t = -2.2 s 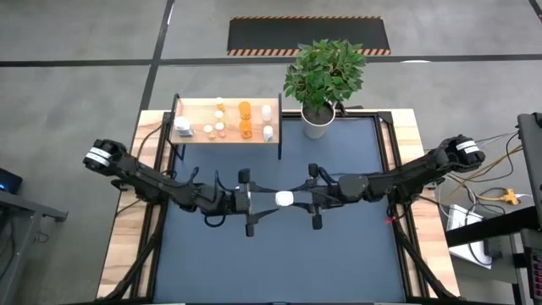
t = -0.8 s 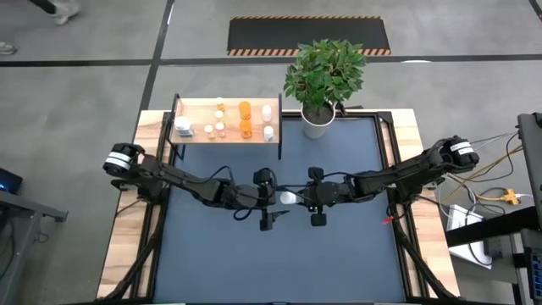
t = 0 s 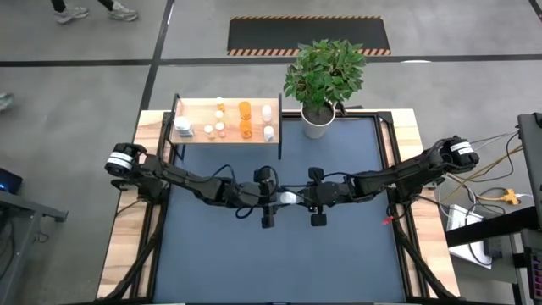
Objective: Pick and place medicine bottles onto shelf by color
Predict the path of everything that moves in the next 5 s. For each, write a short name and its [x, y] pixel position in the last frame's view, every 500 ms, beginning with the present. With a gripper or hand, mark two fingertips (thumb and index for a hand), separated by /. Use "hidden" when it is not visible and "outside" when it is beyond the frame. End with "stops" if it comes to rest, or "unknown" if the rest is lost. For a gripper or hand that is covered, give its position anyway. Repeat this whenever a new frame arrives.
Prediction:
large white medicine bottle: [288, 197] [287, 196] [268, 183] [237, 153] [203, 110] [193, 97] [191, 100] [193, 109] [195, 112] stops
robot's left gripper: [288, 192]/[289, 202] [289, 192]/[291, 202] [280, 189]/[280, 199] [236, 146]/[236, 157] [202, 100]/[203, 111] [191, 89]/[192, 98] [192, 92]/[194, 100] [195, 102]/[197, 110] [196, 101]/[198, 112] [195, 97]/[198, 107] [196, 103]/[196, 104]
robot's right gripper: [296, 202]/[296, 195] [296, 204]/[295, 192] [302, 201]/[302, 185] [307, 195]/[307, 180] [301, 197]/[301, 181] stops

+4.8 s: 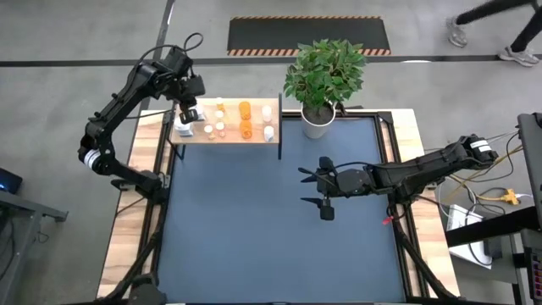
large white medicine bottle: [195, 113] [191, 114] [187, 116] [187, 116] [186, 117] [185, 117] [185, 117] [191, 117] [214, 119] stops
robot's left gripper: [195, 102]/[196, 103] [191, 105]/[191, 105] [185, 107]/[185, 107] [185, 107]/[185, 107] [184, 108]/[184, 108] [181, 107]/[181, 107] [178, 104]/[178, 104] [174, 108]/[174, 108] [176, 105]/[176, 105] [197, 113]/[197, 113] [214, 118]/[214, 118]

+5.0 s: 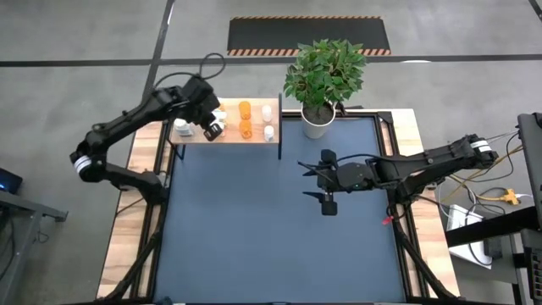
human hand: outside outside outside outside outside outside outside [165, 292]/[143, 302] [167, 296]/[134, 302] [174, 295]/[150, 302] [178, 294]/[154, 301]
robot's left gripper: [214, 118]/[214, 118] [214, 116]/[214, 117] [202, 111]/[204, 113] [200, 106]/[201, 108] [202, 105]/[199, 117] [208, 105]/[201, 117] [209, 105]/[201, 117] [211, 92]/[204, 109] [208, 103]/[198, 118] [210, 107]/[199, 121] [212, 110]/[200, 124]
robot's right gripper: [302, 191]/[302, 176] [303, 192]/[304, 177] [303, 192]/[304, 177] [303, 192]/[304, 177] [304, 193]/[304, 178] [304, 190]/[304, 175] [304, 166]/[306, 152] stops

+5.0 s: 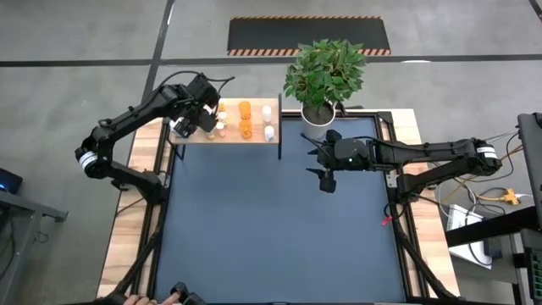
large white medicine bottle: [206, 114] [209, 117] [215, 119] [221, 120] [227, 121] [241, 149] [253, 174] [259, 182] [263, 184] [265, 176] [267, 168]
robot's left gripper: [212, 110]/[200, 124] [214, 117]/[202, 130] [211, 119]/[204, 128] [212, 99]/[206, 109] [231, 97]/[229, 112] [247, 139]/[241, 152] [259, 166]/[251, 179] [269, 175]/[261, 188] [268, 175]/[258, 189] [255, 150]/[249, 169] [264, 152]/[263, 171]
robot's right gripper: [306, 168]/[308, 154] [307, 169]/[309, 155] [307, 169]/[309, 155] [306, 168]/[308, 154] [296, 164]/[298, 150] [278, 159]/[282, 141] [274, 179]/[271, 159] [268, 195]/[262, 179] [266, 193]/[262, 186] [266, 180]/[266, 172] [268, 170]/[270, 162]

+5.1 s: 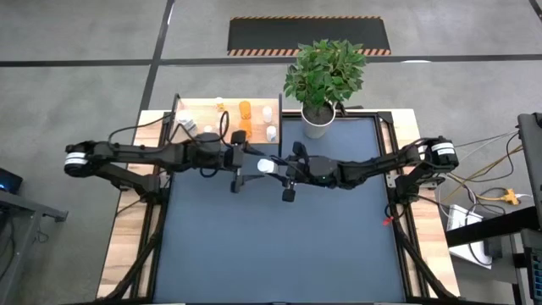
large white medicine bottle: [268, 166] [268, 166] [268, 166] [249, 162] [199, 135] [189, 133] [190, 133] [191, 130] [188, 130] [188, 131] hidden
robot's left gripper: [265, 154]/[264, 173] [267, 159]/[266, 171] [266, 159]/[266, 170] [251, 159]/[251, 170] [199, 129]/[204, 139] [188, 127]/[195, 135] [191, 125]/[198, 133] [191, 123]/[198, 129] [187, 123]/[196, 131] [186, 119]/[195, 129] [201, 132]/[206, 142]

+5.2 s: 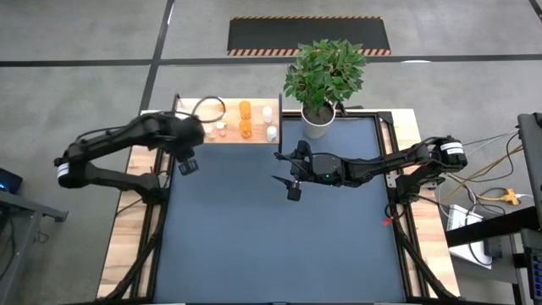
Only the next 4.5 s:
robot's left gripper: [191, 148]/[192, 151] [192, 146]/[192, 146] [183, 138]/[184, 139] [191, 114]/[191, 114] [188, 113]/[188, 113] [195, 119]/[195, 119] [191, 123]/[191, 123] [187, 126]/[187, 126] [184, 104]/[184, 104] [184, 108]/[184, 108]

